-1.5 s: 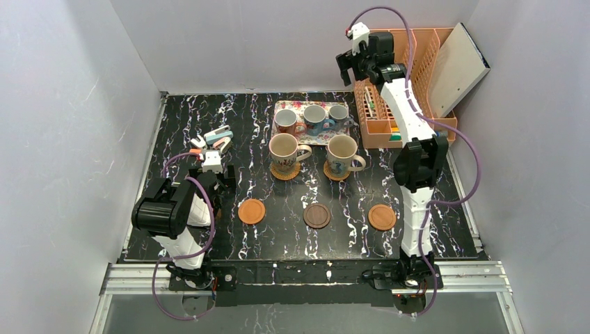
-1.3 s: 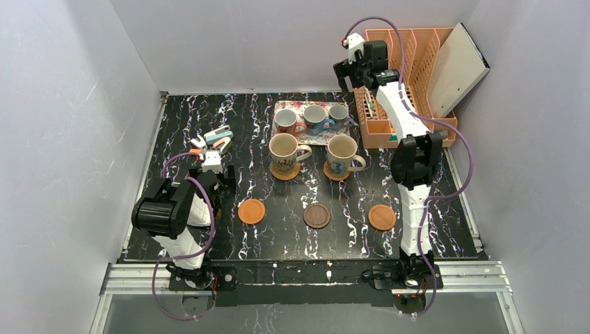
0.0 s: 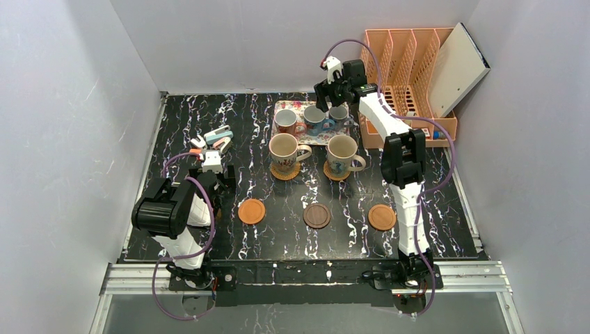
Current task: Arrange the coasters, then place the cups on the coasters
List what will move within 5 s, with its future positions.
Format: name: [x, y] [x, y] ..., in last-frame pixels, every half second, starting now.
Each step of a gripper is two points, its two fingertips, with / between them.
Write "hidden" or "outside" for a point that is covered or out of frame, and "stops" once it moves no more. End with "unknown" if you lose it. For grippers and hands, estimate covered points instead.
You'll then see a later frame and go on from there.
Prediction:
right gripper: [320, 105]/[325, 112] [319, 110]/[325, 116] [316, 106]/[324, 114] [335, 93]/[346, 102] [333, 101]/[343, 109] [332, 107]/[343, 116] [332, 112]/[344, 121] [330, 114]/[342, 124] [327, 115]/[340, 125] [319, 119]/[329, 128] [321, 120]/[327, 126]

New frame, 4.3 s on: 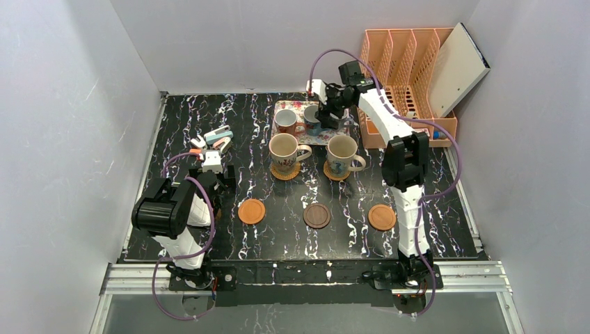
blue mug: [314, 120] [313, 120] [312, 121] [312, 101] [327, 84] [361, 100] [384, 143] [382, 187] [392, 192] [397, 194] [390, 204]
right gripper: [319, 119]/[330, 128] [320, 120]/[328, 127] [321, 121]/[326, 125] [322, 104]/[325, 107] [337, 89]/[341, 93] [371, 108]/[374, 112] [393, 150]/[395, 155] [390, 190]/[391, 195] [403, 195]/[403, 200] [409, 198]/[409, 203] [404, 209]/[403, 214]

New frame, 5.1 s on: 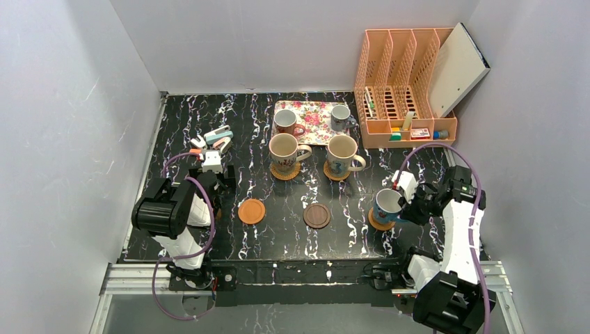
reddish-pink mug: [287, 122] [287, 122] [287, 122] [287, 122] [287, 122] [287, 122] [286, 122] [286, 122] [284, 123] [283, 123] [284, 106]
left gripper: [193, 170]/[230, 167] [193, 170]/[230, 167] [193, 170]/[230, 167] [193, 170]/[230, 167] [193, 170]/[230, 167] [193, 170]/[230, 167] [193, 169]/[231, 166] [194, 167]/[232, 165] [195, 159]/[233, 158] [192, 147]/[232, 147] [189, 143]/[231, 145]
right gripper: [402, 212]/[401, 217] [403, 212]/[402, 220] [414, 187]/[419, 201] [404, 135]/[415, 149] [354, 117]/[365, 128] [313, 109]/[325, 118] [305, 115]/[314, 123] [297, 121]/[304, 129] [294, 125]/[298, 130] [294, 124]/[297, 128] [295, 109]/[298, 112]

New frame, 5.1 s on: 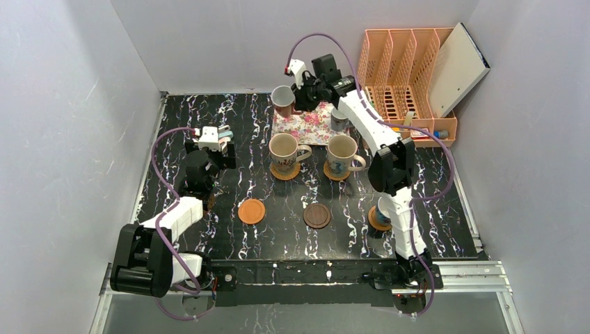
reddish-pink mug: [284, 101] [256, 108] [236, 154] [243, 196] [245, 200] [248, 206] stops
left gripper: [189, 143]/[230, 145] [180, 147]/[222, 141] [172, 153]/[213, 140] [168, 157]/[208, 140] [167, 157]/[207, 139] [167, 157]/[207, 139] [168, 157]/[207, 139] [168, 157]/[208, 140] [169, 157]/[210, 142] stops
right gripper: [295, 104]/[298, 108] [271, 112]/[273, 116] [252, 154]/[254, 158] [259, 191]/[261, 195] [260, 196]/[261, 200] [264, 203]/[267, 207] [262, 199]/[269, 206] [268, 162]/[280, 172] [301, 118]/[315, 128] [330, 113]/[341, 121] [342, 111]/[352, 119]

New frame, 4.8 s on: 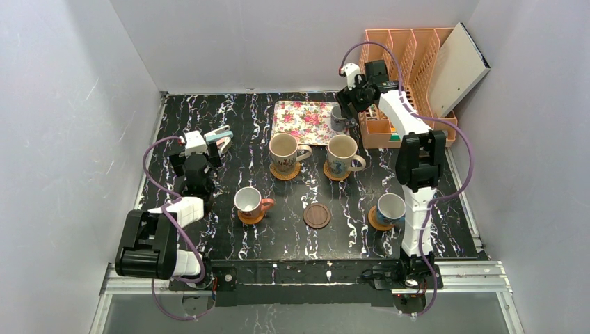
small grey cup: [339, 117] [339, 117] [339, 117] [339, 117] [338, 116] [336, 115] [336, 112] [336, 106] [336, 99] [335, 101] [331, 111]

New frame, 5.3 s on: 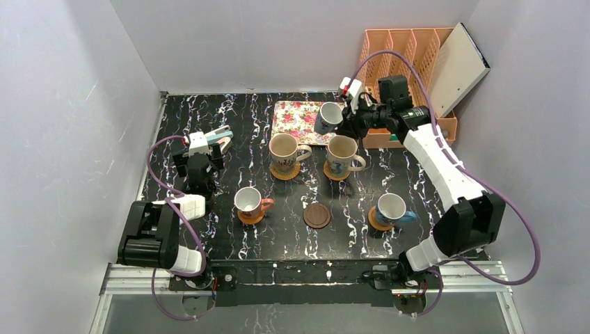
small grey cup: [328, 118] [325, 149] [322, 179] [321, 203] [320, 206] stops
right gripper: [336, 126]/[338, 130] [335, 155]/[336, 159] [333, 183]/[334, 187] [333, 204]/[333, 208] [331, 207]/[332, 210] [329, 209]/[330, 213] [328, 210]/[329, 214] [328, 210]/[329, 215] [329, 208]/[329, 220] [330, 205]/[332, 226] [329, 200]/[334, 220]

